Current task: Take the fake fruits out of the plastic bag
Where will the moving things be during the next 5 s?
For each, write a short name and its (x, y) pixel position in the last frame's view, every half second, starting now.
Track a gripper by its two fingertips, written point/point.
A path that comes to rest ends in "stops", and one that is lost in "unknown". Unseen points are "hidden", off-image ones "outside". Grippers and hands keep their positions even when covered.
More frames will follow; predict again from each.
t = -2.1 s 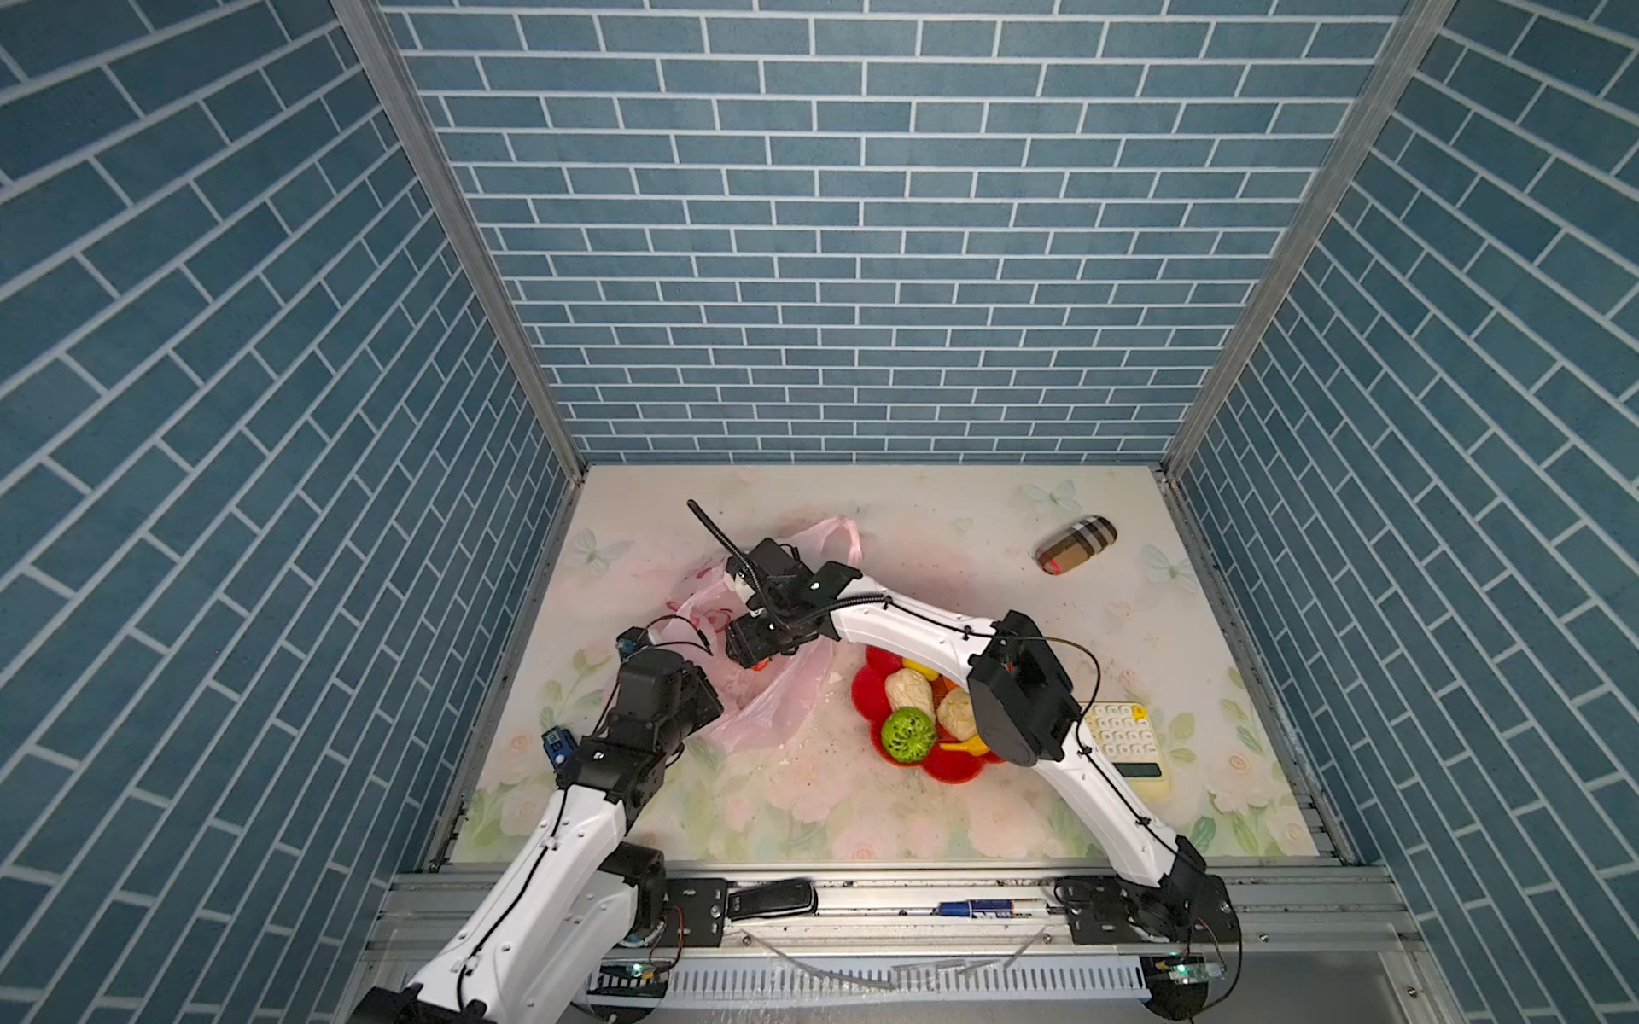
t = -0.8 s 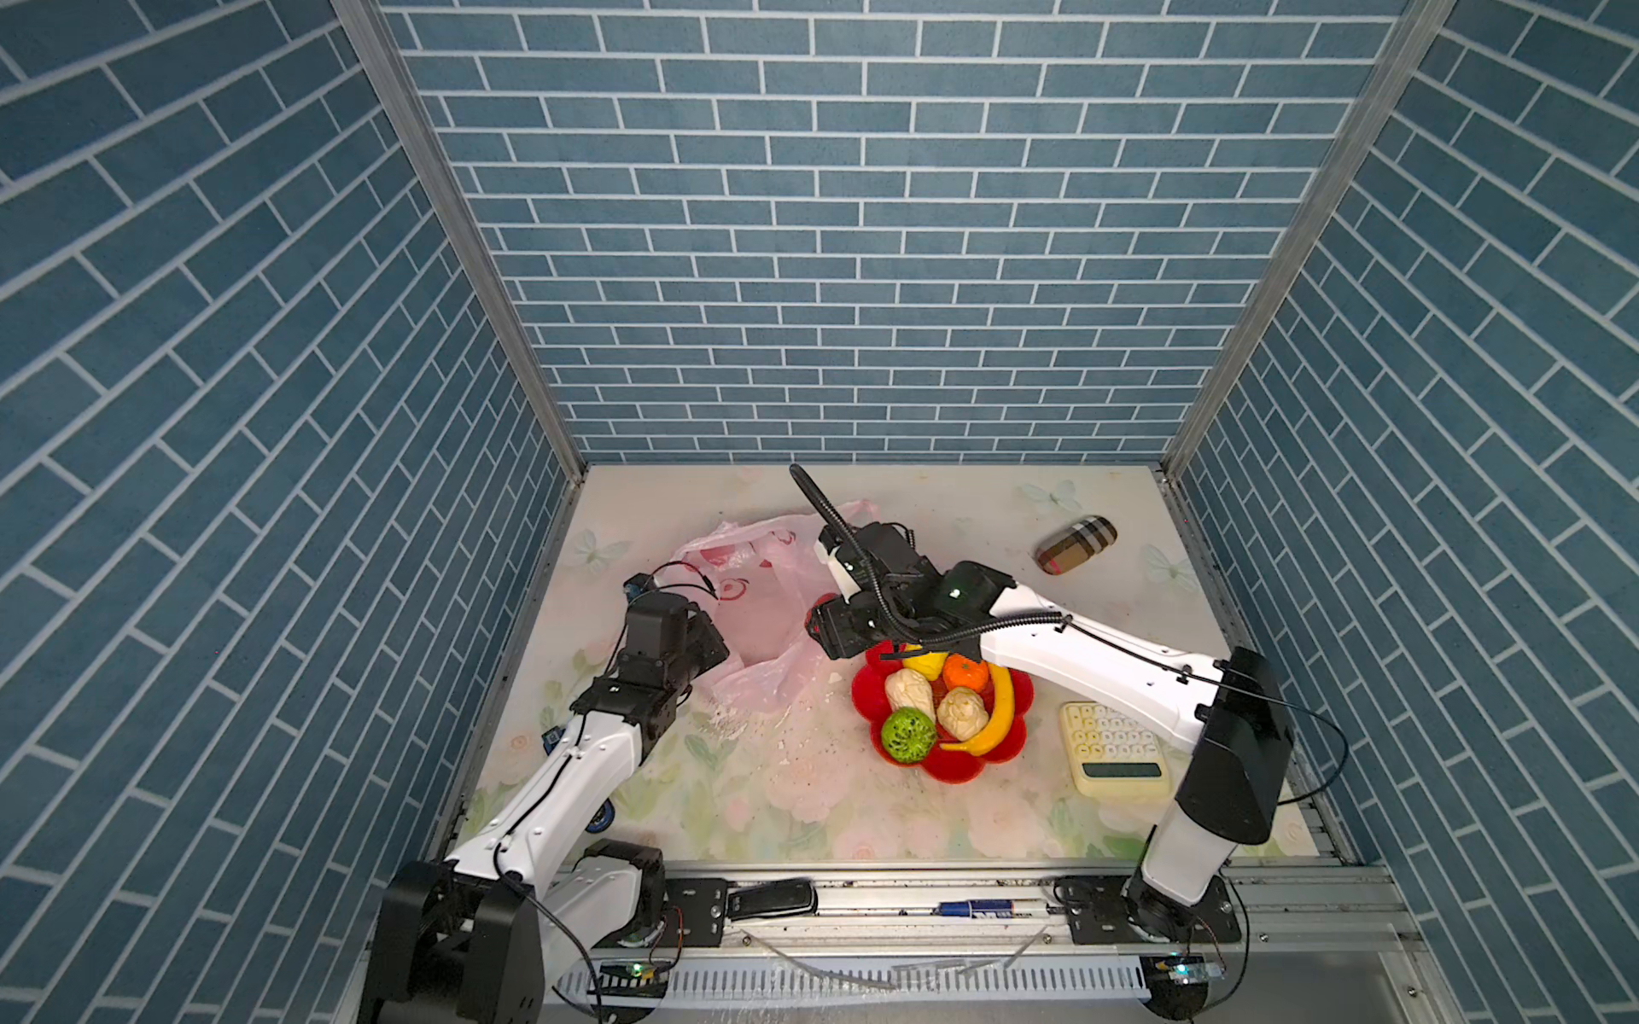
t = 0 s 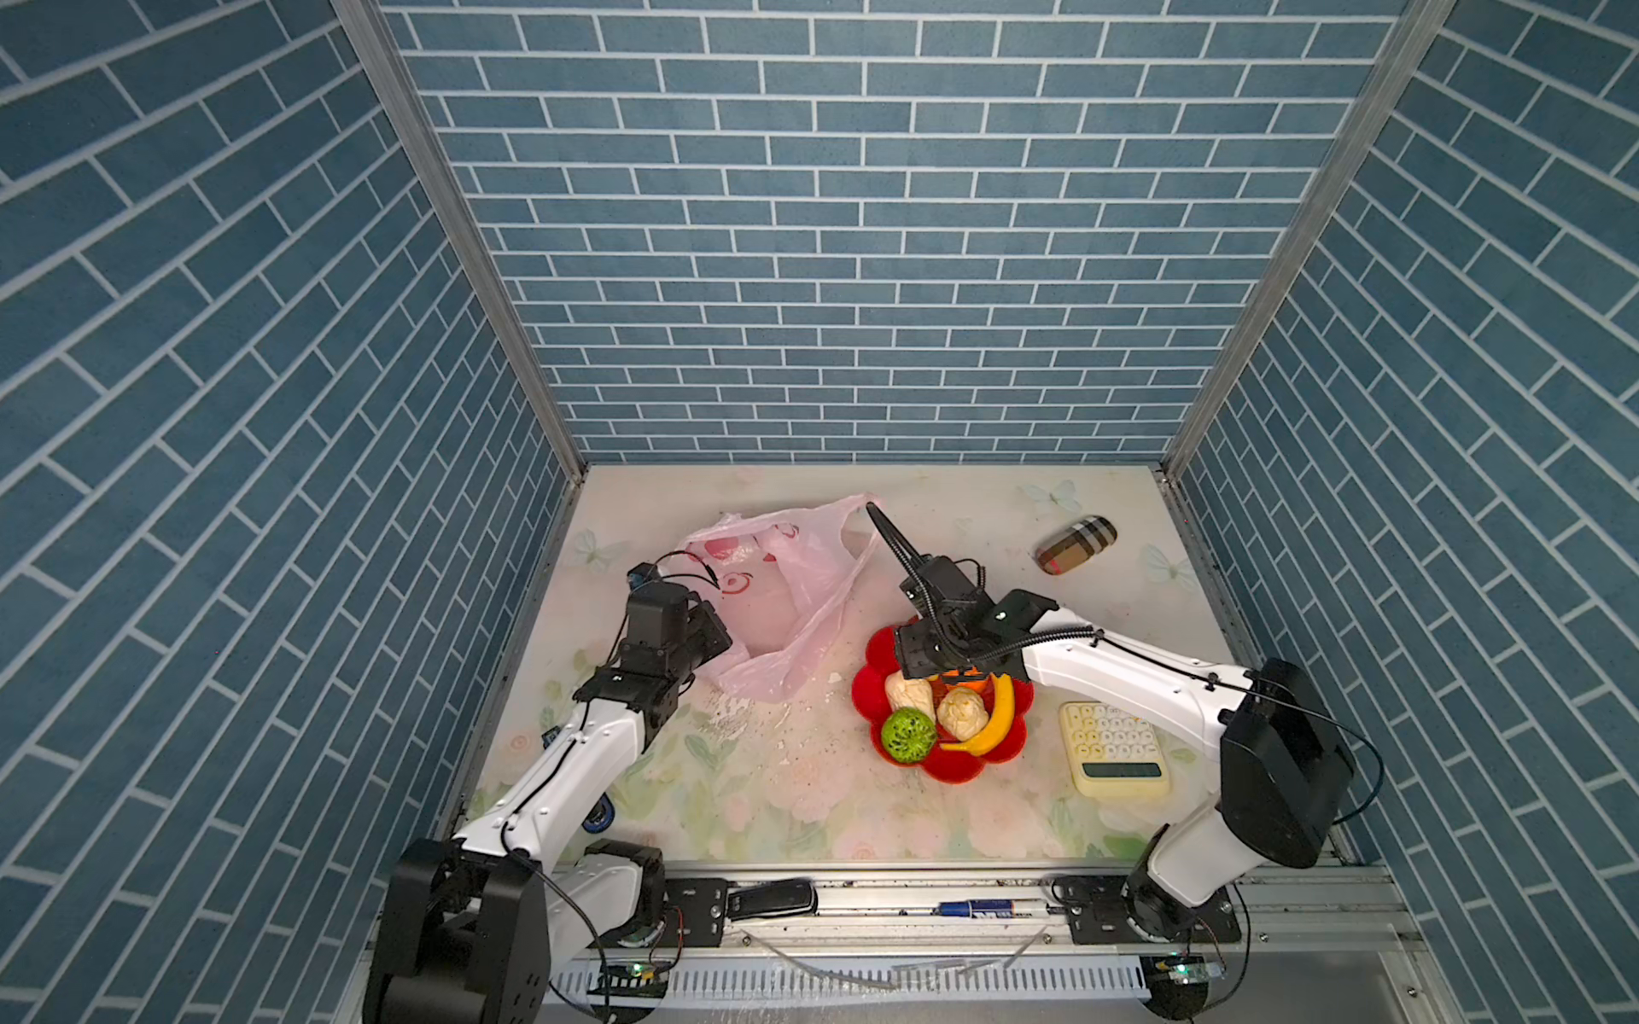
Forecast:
pink plastic bag: (779, 594) (781, 594) (781, 593) (781, 591) (782, 588) (783, 584) (793, 564) (807, 529) stops
red fake fruit: (914, 640) (930, 640) (944, 651) (953, 658) stops
left gripper: (717, 635)/(725, 643) (717, 635)/(725, 643) (717, 634)/(725, 642) (717, 632)/(725, 640) (720, 627)/(727, 635) (722, 623)/(730, 630) (732, 597)/(739, 604) (748, 549)/(756, 557) (768, 521)/(776, 528) (757, 502)/(770, 529) (713, 539)/(726, 583)
right gripper: (899, 632)/(909, 671) (912, 635)/(922, 676) (926, 639)/(934, 680) (935, 643)/(942, 684) (932, 643)/(940, 686) (930, 643)/(938, 688) (940, 632)/(945, 681) (960, 623)/(963, 672) (970, 620)/(972, 668) (977, 606)/(980, 650) (998, 602)/(1001, 648)

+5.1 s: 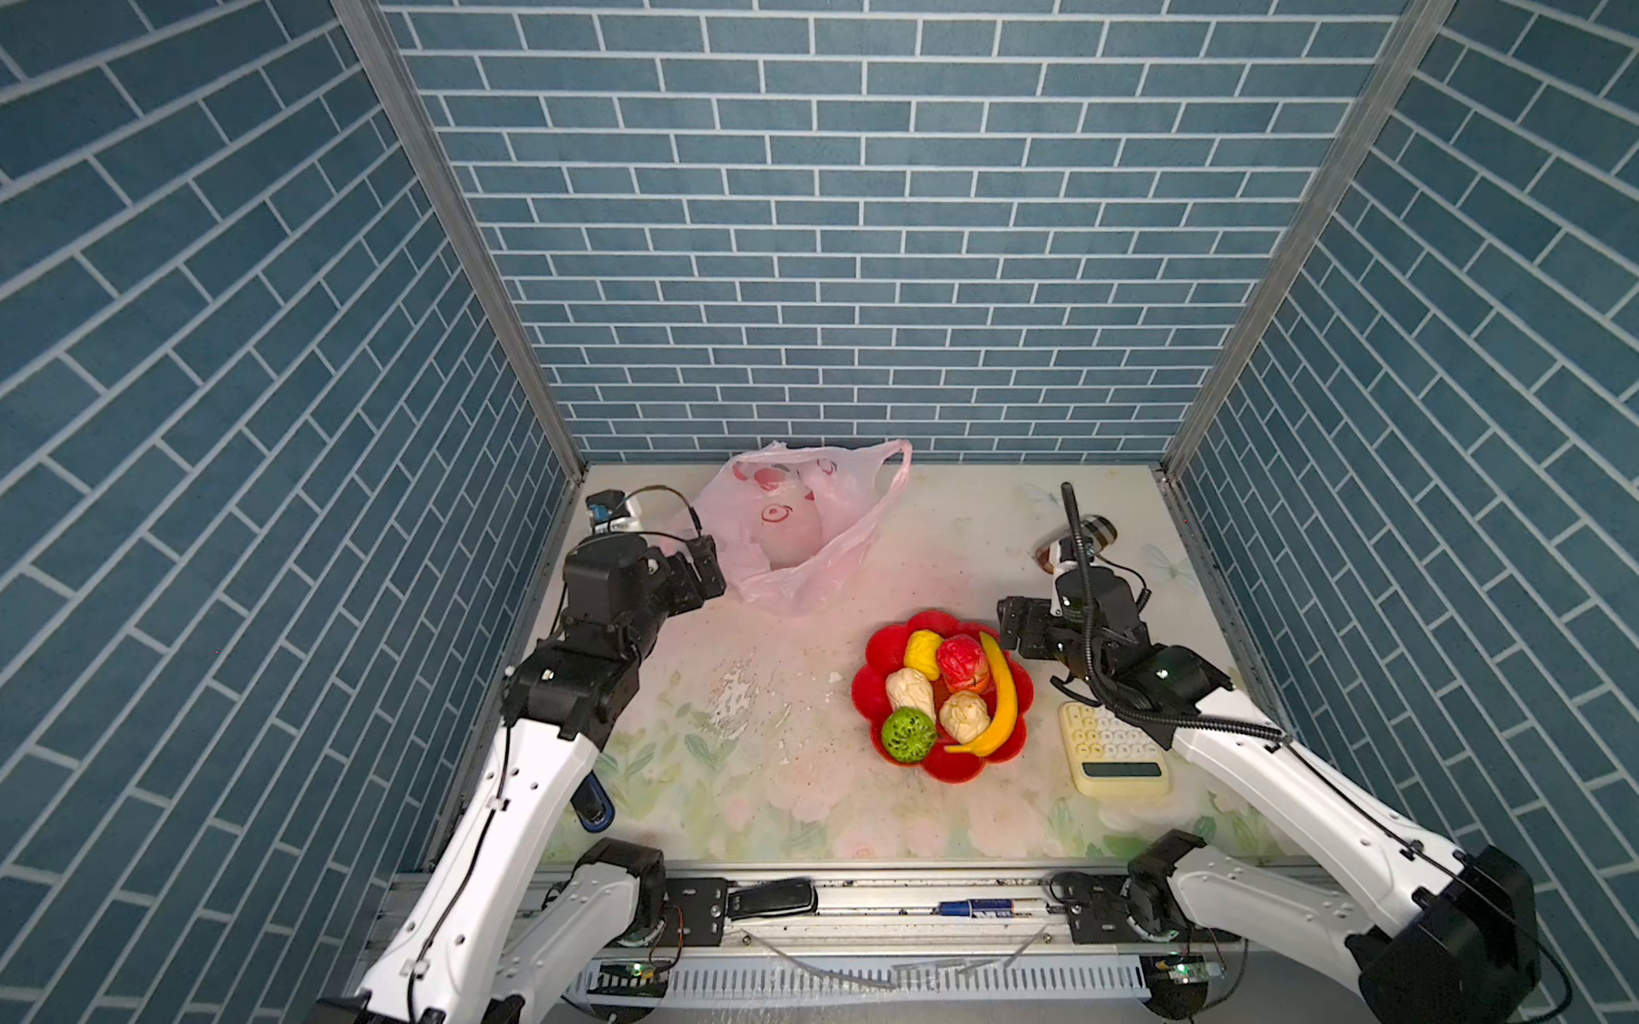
left gripper: (707, 545)/(720, 591) (673, 625)/(704, 653) (626, 620)/(705, 626) (606, 620)/(704, 613) stops
right gripper: (1001, 602)/(1004, 648) (1058, 627)/(1047, 676) (1089, 634)/(1072, 685) (1107, 632)/(1086, 684) (1118, 620)/(1100, 667) (1126, 612)/(1113, 653) (1118, 609)/(1105, 648) (1111, 605)/(1098, 644) (1107, 602)/(1094, 641) (1103, 599)/(1090, 637) (1088, 599)/(1078, 637)

